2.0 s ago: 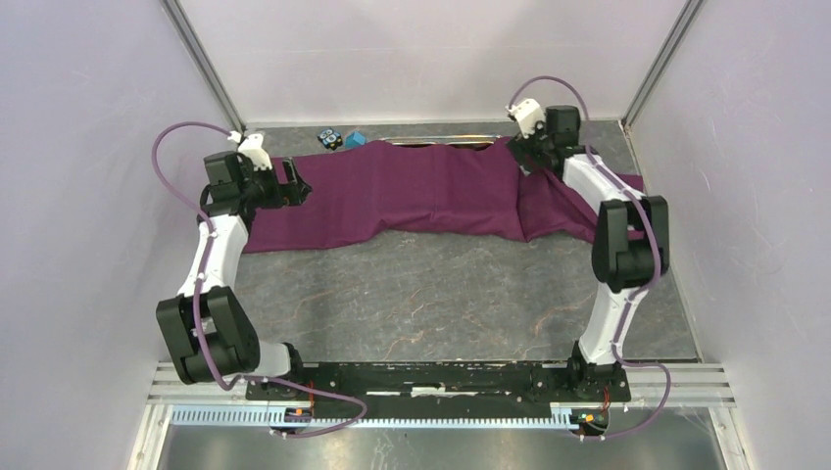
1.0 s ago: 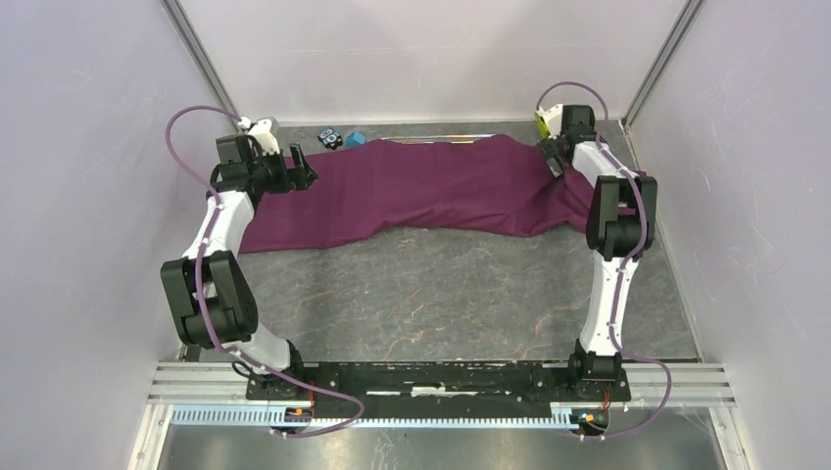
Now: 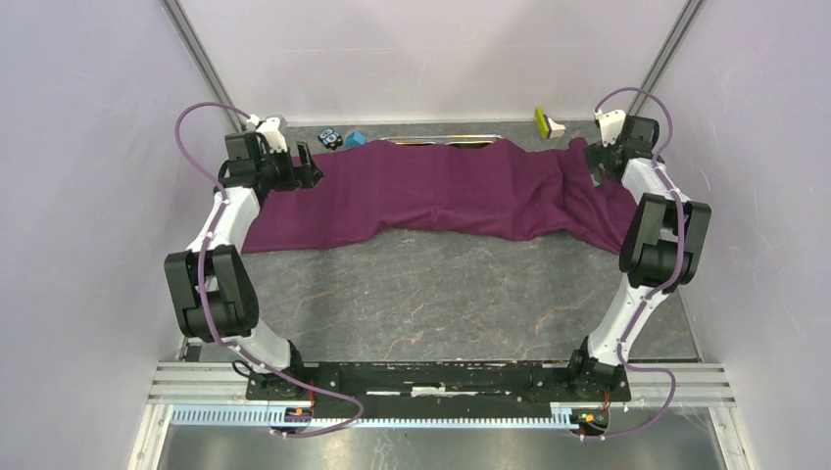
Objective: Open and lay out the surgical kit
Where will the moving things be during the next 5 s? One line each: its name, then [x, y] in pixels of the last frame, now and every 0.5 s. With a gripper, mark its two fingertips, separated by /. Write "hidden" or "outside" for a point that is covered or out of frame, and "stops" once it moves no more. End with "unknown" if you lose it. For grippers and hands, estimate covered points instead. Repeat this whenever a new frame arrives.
robot's left gripper: [292, 176]/[322, 174] [293, 174]/[323, 172] [293, 172]/[324, 170] [292, 163]/[322, 159] [304, 162]/[332, 157] [307, 163]/[335, 158] [308, 163]/[335, 157] [328, 139]/[352, 135] [348, 131]/[370, 135] [371, 138]/[392, 151] [414, 147]/[423, 175]
robot's right gripper: [601, 176]/[636, 165] [600, 187]/[632, 176] [621, 172]/[652, 157] [613, 151]/[647, 139] [580, 137]/[610, 134] [572, 150]/[599, 149] [587, 149]/[587, 149] [590, 129]/[590, 129] [581, 148]/[581, 148] [567, 197]/[567, 197] [557, 240]/[557, 240]

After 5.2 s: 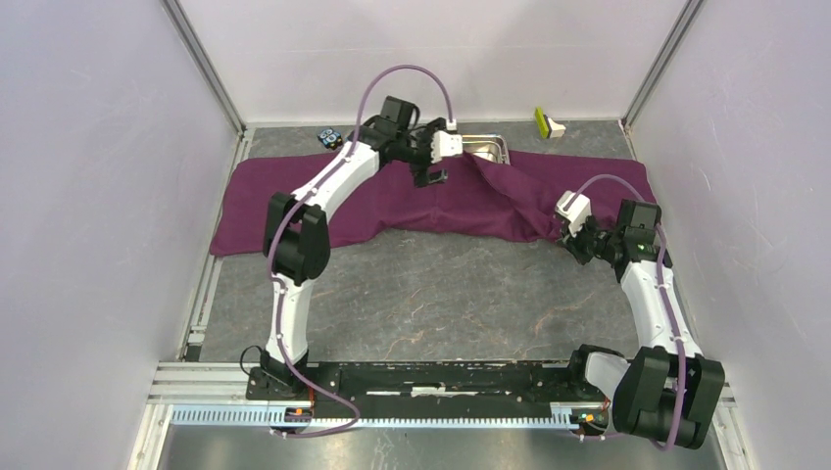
purple surgical drape: [431, 197] [431, 197] [431, 197] [431, 197] [431, 197] [431, 197] [429, 200] [441, 215] [450, 231] [454, 244] [455, 250]
robot's left gripper: [444, 148]/[445, 181] [473, 158]/[465, 188] [488, 156]/[479, 184] [491, 159]/[487, 175] [491, 163]/[490, 167] [484, 177]/[484, 177] [477, 209]/[477, 209] [479, 305]/[479, 305] [483, 345]/[483, 345] [481, 370]/[481, 373] [463, 361]/[454, 396]
robot's right gripper: [557, 239]/[557, 239] [556, 238]/[556, 238] [556, 238]/[556, 238] [556, 238]/[556, 238] [557, 237]/[557, 237] [579, 219]/[579, 219] [604, 207]/[604, 207] [609, 240]/[609, 240] [615, 278]/[615, 278] [619, 298]/[619, 298] [628, 292]/[649, 280]

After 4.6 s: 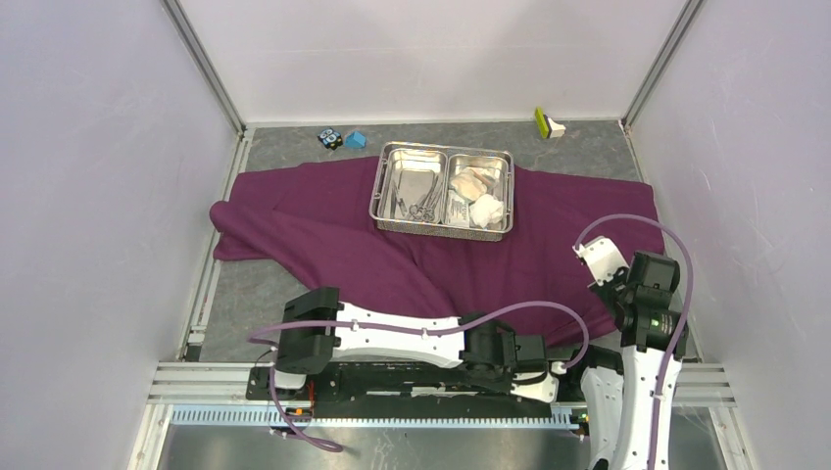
robot's left gripper: [481, 371]/[480, 377] [460, 357]/[450, 394] [417, 253]/[428, 291] [329, 176]/[360, 187] [312, 175]/[342, 173] [313, 176]/[340, 169] [300, 180]/[325, 168] [279, 171]/[306, 159] [274, 177]/[299, 164] [275, 182]/[300, 172] [275, 183]/[300, 173]
robot's right gripper: [621, 298]/[621, 298] [626, 286]/[654, 271] [586, 241]/[620, 219] [567, 208]/[599, 196] [566, 187]/[597, 178] [569, 183]/[599, 172] [572, 177]/[601, 166] [585, 175]/[615, 165] [607, 191]/[640, 184] [607, 194]/[622, 192] [614, 187]/[614, 187]

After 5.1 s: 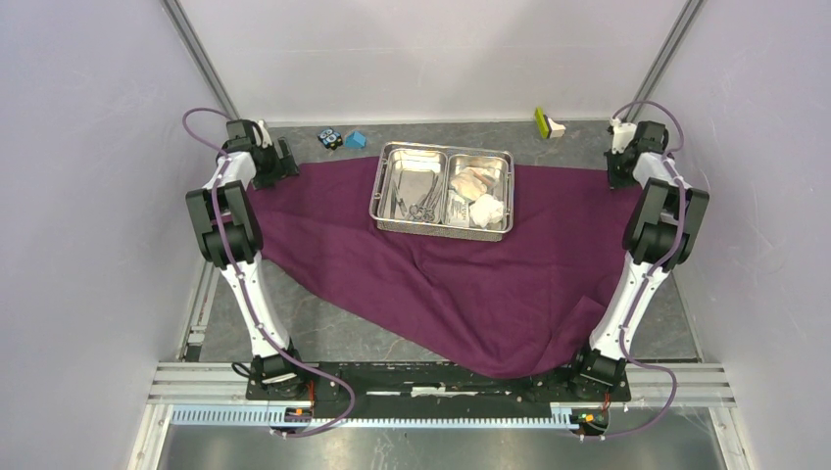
robot's left gripper: [275, 184]/[300, 174] [274, 183]/[299, 173] [269, 181]/[295, 171] [265, 181]/[290, 170] [262, 174]/[286, 163] [263, 173]/[287, 160] [267, 167]/[295, 163] [279, 194]/[306, 207] [286, 231]/[297, 263] [303, 250]/[295, 283] [301, 276]/[300, 278]
robot's right gripper: [614, 186]/[614, 186] [618, 177]/[618, 177] [621, 176]/[621, 176] [621, 179]/[621, 179] [620, 179]/[621, 179] [608, 177]/[630, 172] [593, 182]/[625, 167] [574, 261]/[592, 232] [577, 309]/[588, 282] stops

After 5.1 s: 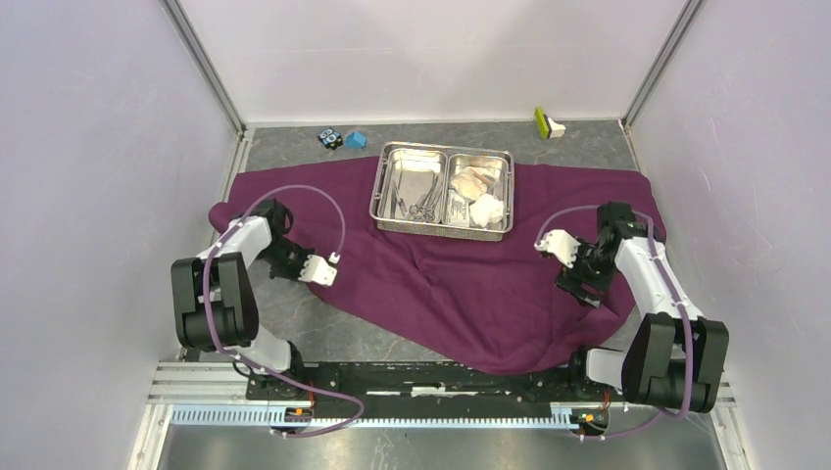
purple surgical drape: [454, 249] [448, 257] [438, 263] [434, 266] stops
robot's left gripper: [298, 278]/[298, 278] [279, 296]/[279, 296] [261, 327]/[261, 328] [262, 308]/[255, 332] [291, 221]/[307, 246] [299, 180]/[326, 188] [295, 182]/[321, 188] [288, 180]/[315, 190] [282, 174]/[309, 186] [273, 163]/[298, 178] [268, 161]/[294, 177]
robot's right gripper: [580, 302]/[590, 275] [583, 290]/[593, 262] [583, 288]/[593, 260] [581, 281]/[592, 252] [558, 230]/[581, 203] [504, 195]/[530, 177] [547, 188]/[578, 175] [578, 214]/[608, 200] [592, 205]/[620, 189] [601, 200]/[627, 182] [603, 197]/[630, 179]

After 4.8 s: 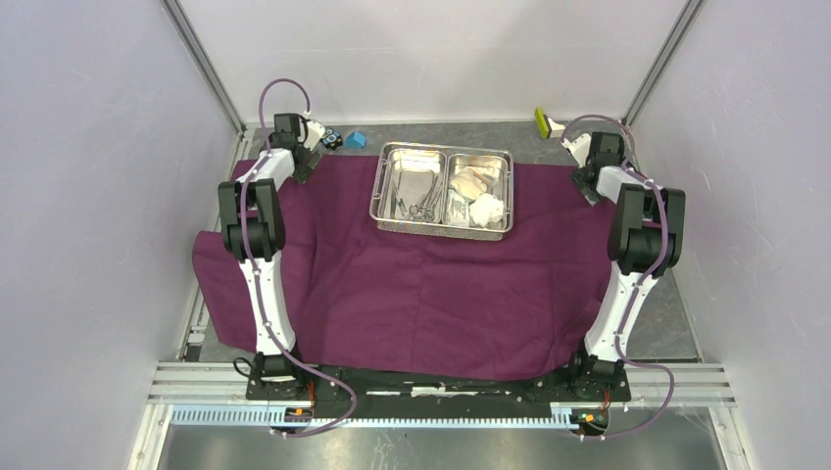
robot's left gripper: [270, 161]/[295, 177] [264, 157]/[294, 169] [276, 154]/[308, 161] [284, 157]/[315, 164] [287, 156]/[317, 162] [287, 160]/[318, 166] [285, 160]/[316, 165] [281, 155]/[313, 158] [295, 175]/[320, 176] [304, 181]/[314, 181] [309, 178]/[309, 178]
robot's right gripper: [604, 197]/[630, 178] [593, 196]/[622, 180] [581, 170]/[611, 166] [583, 174]/[605, 174] [598, 174]/[598, 174] [597, 170]/[597, 170] [597, 161]/[597, 161] stops

